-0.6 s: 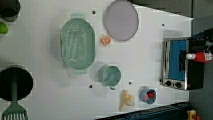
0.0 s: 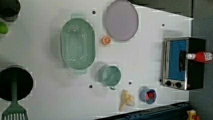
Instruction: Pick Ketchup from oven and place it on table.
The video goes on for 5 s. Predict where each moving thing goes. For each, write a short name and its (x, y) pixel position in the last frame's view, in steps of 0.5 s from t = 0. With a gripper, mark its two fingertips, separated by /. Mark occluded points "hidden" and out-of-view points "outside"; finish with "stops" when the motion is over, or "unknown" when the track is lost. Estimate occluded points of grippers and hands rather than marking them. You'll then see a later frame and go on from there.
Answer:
red ketchup bottle: (201, 57) (201, 57) (201, 57) (201, 57) (201, 57) (201, 59) (202, 61) hidden hidden (181, 47) (152, 59)
black robot gripper: outside outside outside outside (206, 49)/(205, 65) (206, 52)/(205, 66) (205, 55)/(204, 67) outside outside (155, 49)/(167, 57) (146, 54)/(157, 62)

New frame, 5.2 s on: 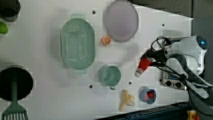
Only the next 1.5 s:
red ketchup bottle: (144, 63) (139, 68) (140, 69) (141, 70)
black robot gripper: (140, 58)/(150, 65) (136, 59)/(145, 67) (149, 51)/(158, 62) outside

